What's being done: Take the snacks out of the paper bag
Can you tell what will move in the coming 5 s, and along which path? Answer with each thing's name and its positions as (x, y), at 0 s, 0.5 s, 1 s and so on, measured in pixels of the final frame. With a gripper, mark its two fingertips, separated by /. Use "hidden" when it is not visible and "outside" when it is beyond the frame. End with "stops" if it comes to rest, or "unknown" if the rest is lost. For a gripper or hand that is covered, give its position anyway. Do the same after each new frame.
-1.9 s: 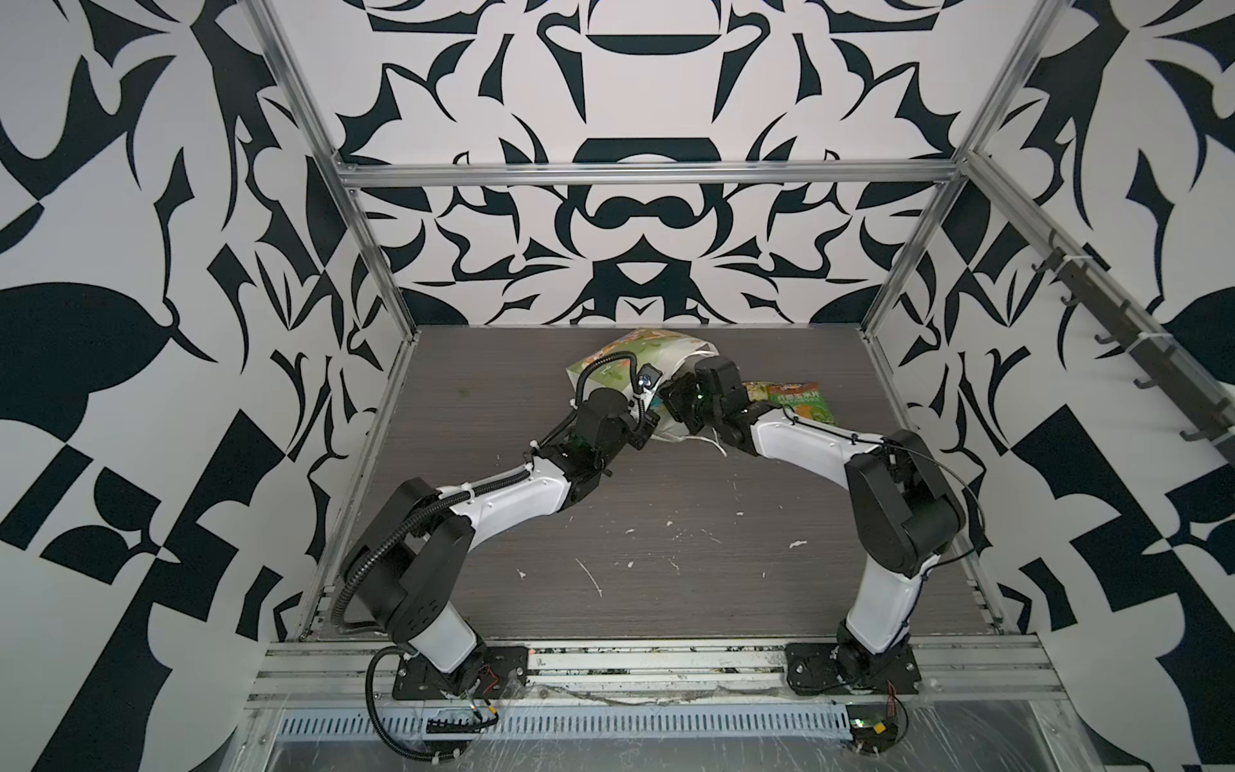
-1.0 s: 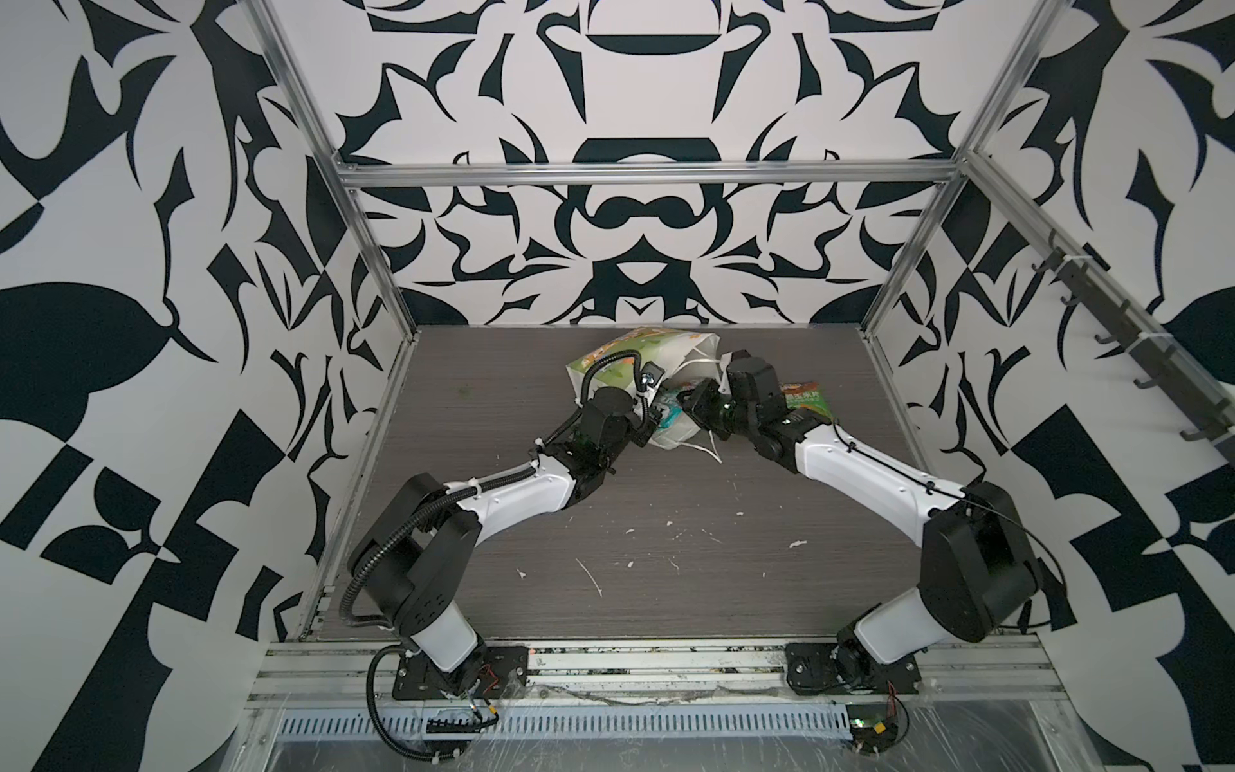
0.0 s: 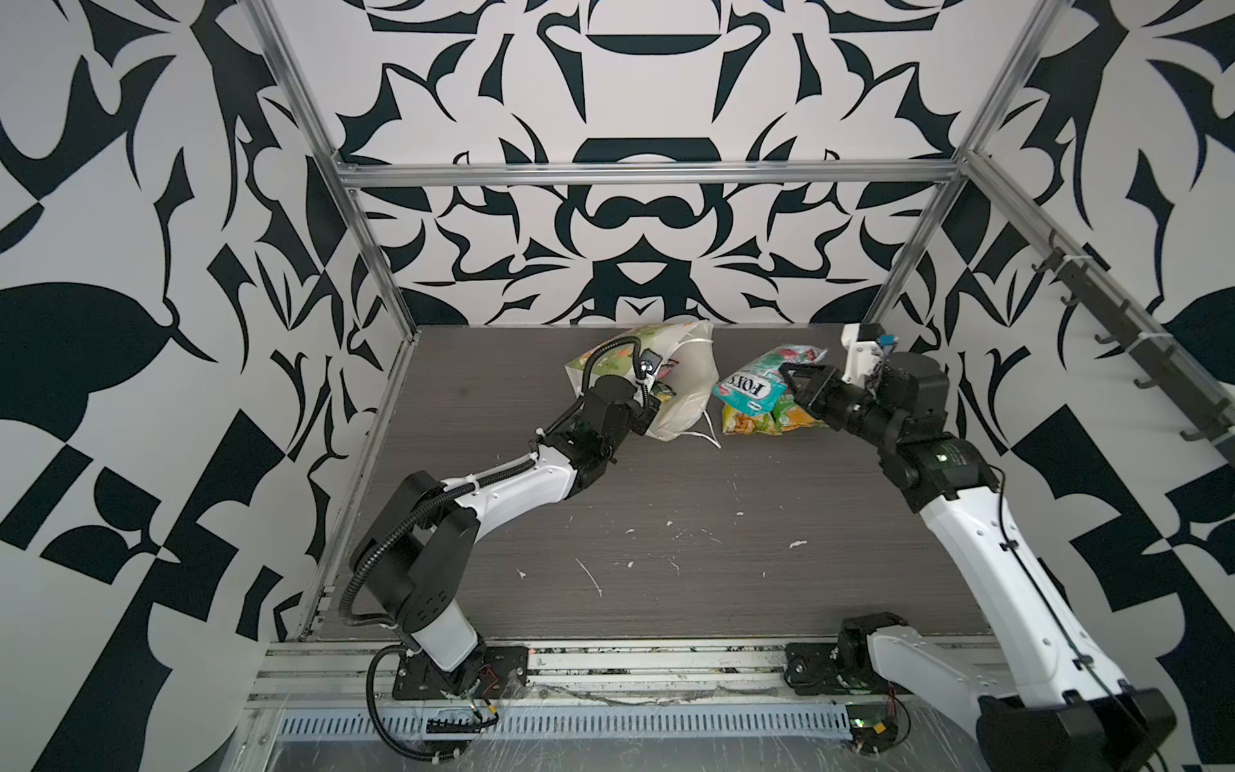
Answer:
teal Fox's candy packet: (764, 382) (814, 440) (818, 463) (816, 452) stops
robot's right gripper: (781, 372)/(781, 373) (838, 431)/(839, 432) (839, 455)/(839, 455) (838, 448)/(838, 448) (834, 459)/(834, 459) (829, 466)/(831, 469) (824, 469)/(828, 476) (826, 465)/(833, 479) (830, 425)/(836, 434) (692, 381)/(699, 383) (681, 399)/(686, 402)

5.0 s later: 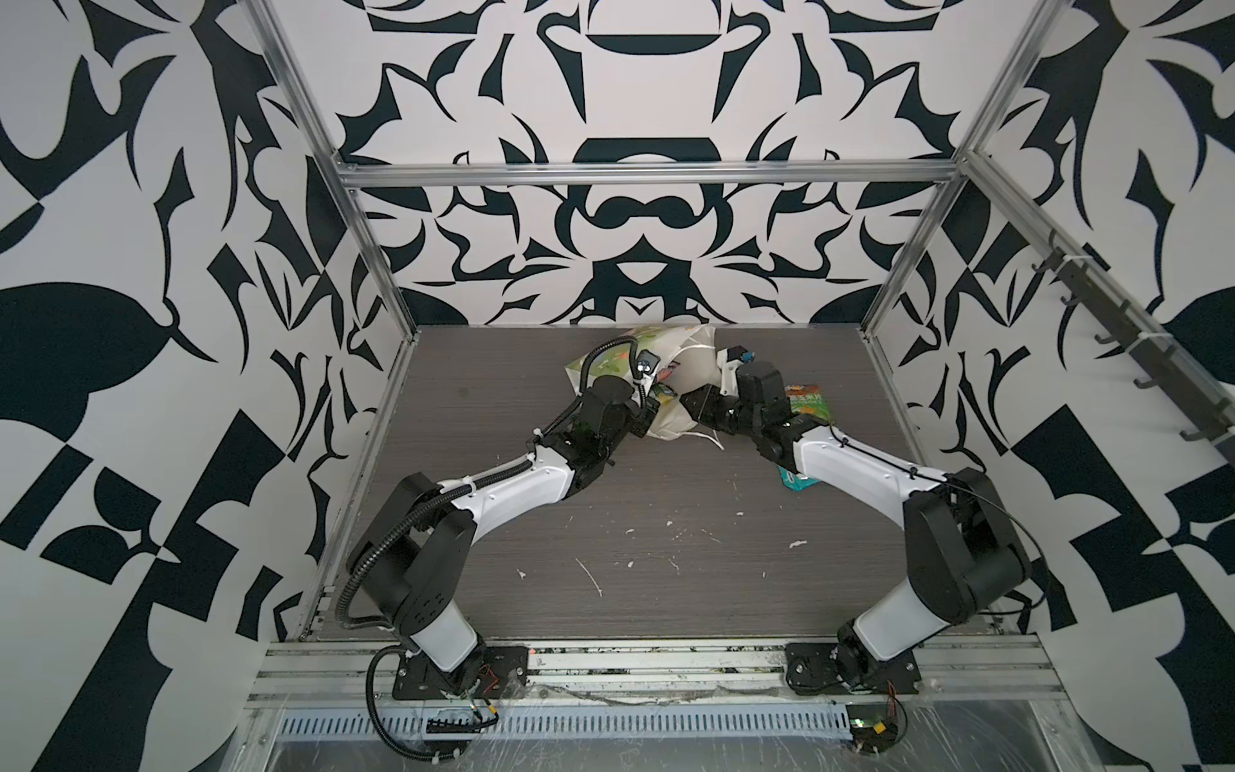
robot's right gripper: (681, 399)/(686, 402) (670, 416)/(679, 421) (668, 407)/(677, 414) (691, 401)/(696, 403) (676, 403)/(676, 403) (665, 405)/(665, 405) (654, 392)/(661, 397) (656, 382)/(665, 389) (655, 378)/(655, 378) (664, 385)/(664, 385) (672, 385)/(675, 387)

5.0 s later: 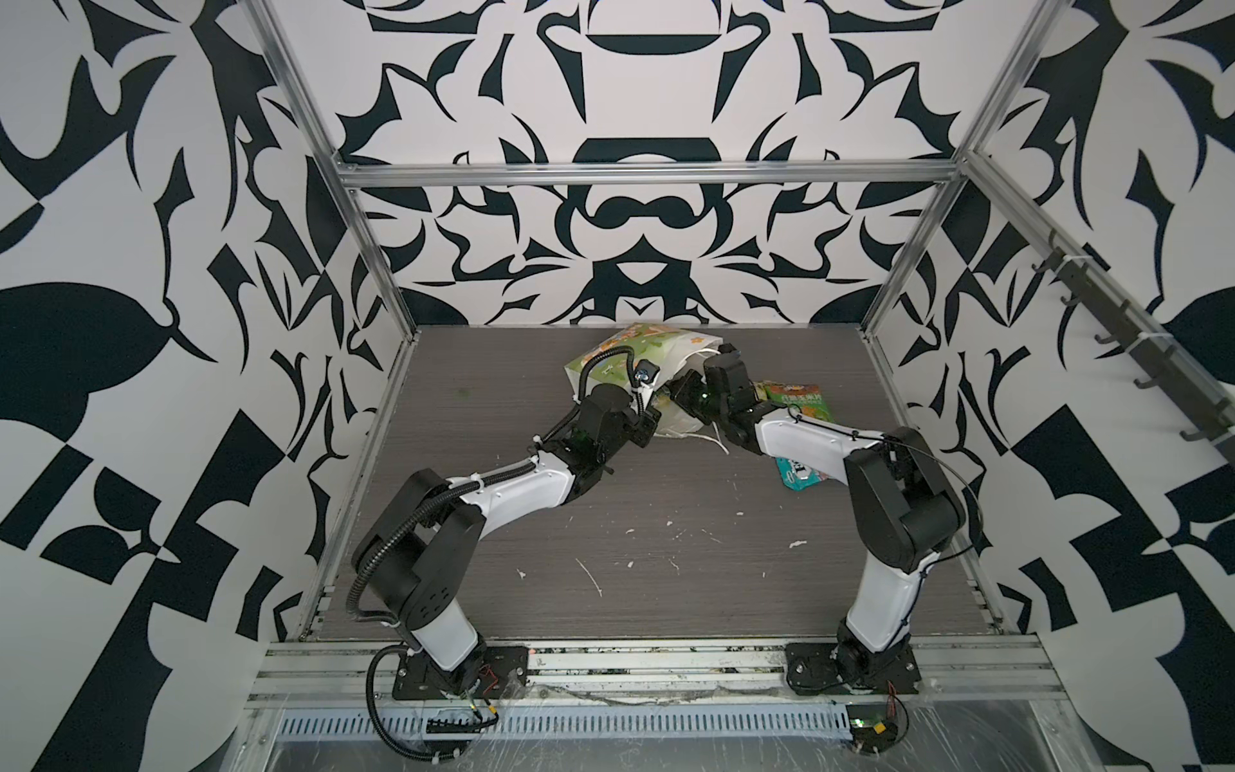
robot's right gripper: (672, 385)/(675, 387) (646, 373)/(654, 379) (640, 365)/(649, 374) (652, 378)/(662, 387) (654, 372)/(665, 382) (648, 372)/(648, 372) (657, 375)/(657, 375) (663, 377)/(671, 383) (654, 372)/(667, 382) (649, 369)/(653, 372) (658, 379)/(658, 379)

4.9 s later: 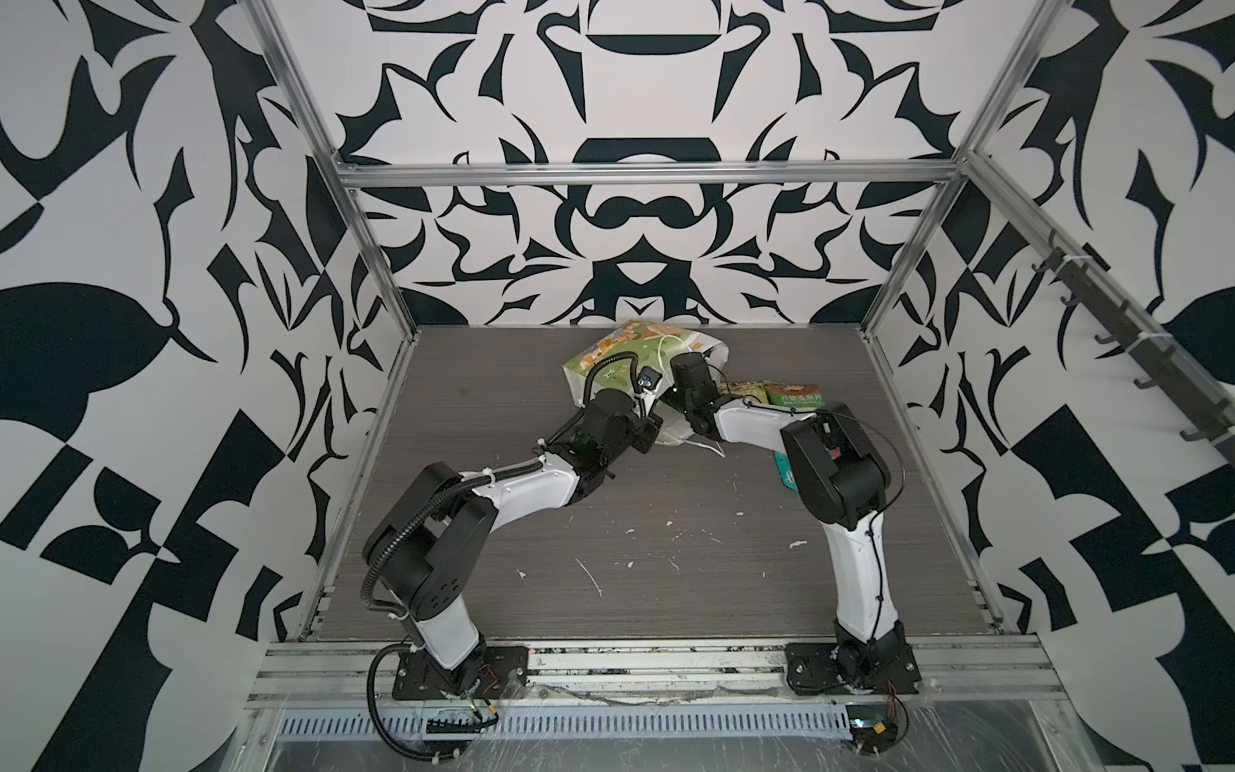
robot's right gripper: (656, 377)/(657, 377) (662, 382)/(662, 382) (654, 396)/(661, 401) (648, 406)/(662, 416) (640, 402)/(652, 414) (645, 403)/(645, 403) (651, 401)/(651, 401) (648, 407)/(653, 412) (628, 401)/(637, 413) (627, 398)/(629, 401) (634, 403)/(634, 403)

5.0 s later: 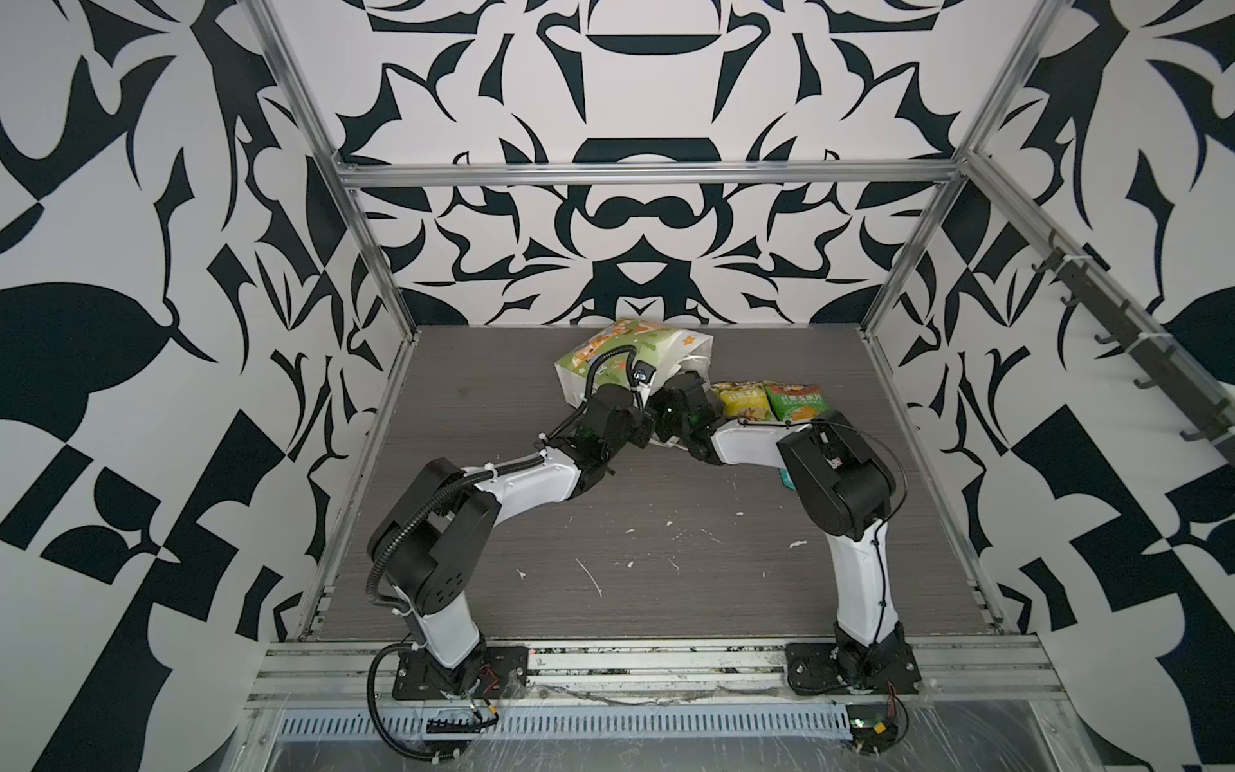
green Fox's candy packet: hidden hidden hidden hidden (726, 446) (737, 473) (737, 473) (738, 473) (745, 469) stops
robot's right gripper: (634, 403)/(634, 403) (647, 409)/(647, 409) (674, 407)/(674, 407) (697, 406)/(697, 407) (734, 423)/(734, 423) (750, 439)/(751, 439) (728, 469)/(728, 469) (744, 487)/(744, 487) (760, 485)/(760, 485) (765, 461)/(765, 461) (721, 418)/(721, 418)

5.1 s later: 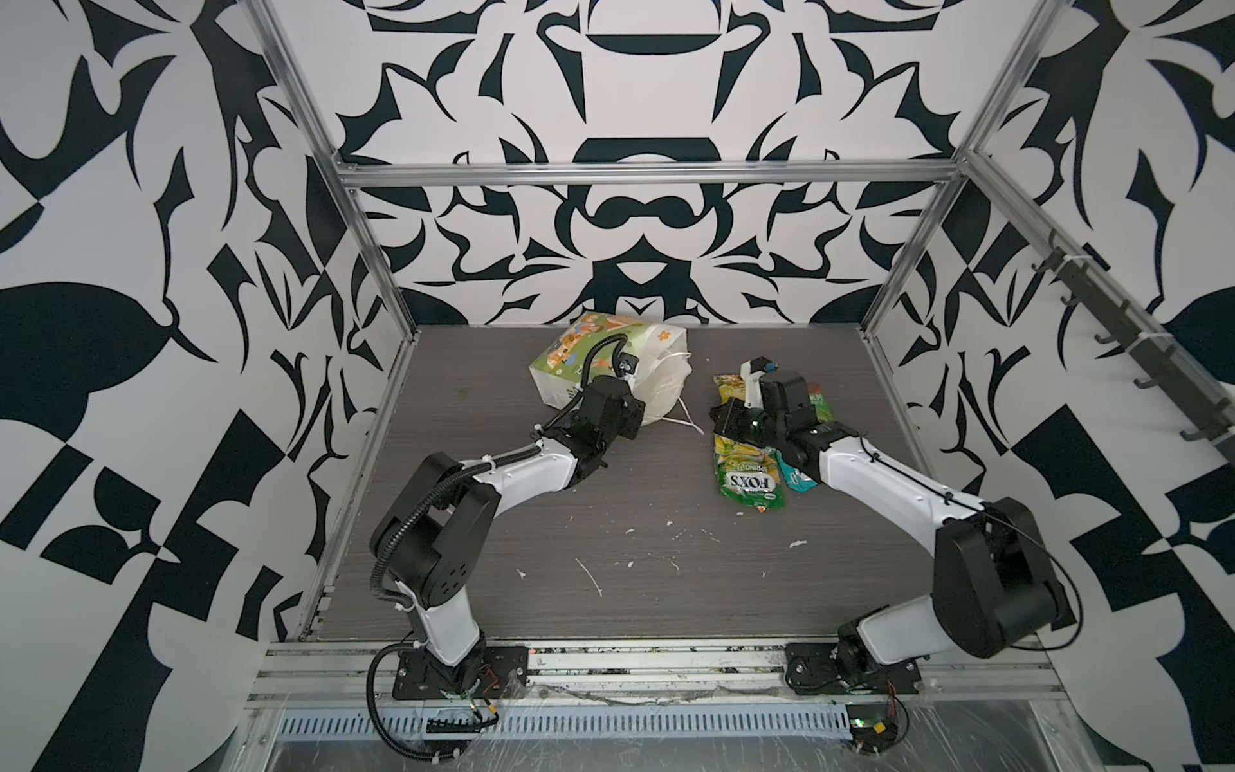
printed paper bag: (612, 369) (615, 369) (620, 369) (625, 369) (628, 371) (630, 374) (638, 378) (642, 378) (648, 378) (646, 380) (660, 382)
robot's left gripper: (628, 393)/(629, 393) (639, 397)/(640, 397) (644, 392)/(645, 392) (645, 388)/(646, 389) (648, 396)/(649, 396) (649, 393)/(650, 393) (656, 405)/(657, 405) (659, 405)/(660, 406) stops
robot's right gripper: (712, 415)/(712, 415) (682, 396)/(682, 396) (669, 396)/(669, 396) (679, 379)/(679, 379) (687, 380)/(687, 380) (663, 401)/(664, 401) (656, 394)/(660, 396) (648, 400)/(658, 408) (644, 382)/(652, 393) (651, 387)/(651, 388) (659, 386)/(659, 386)

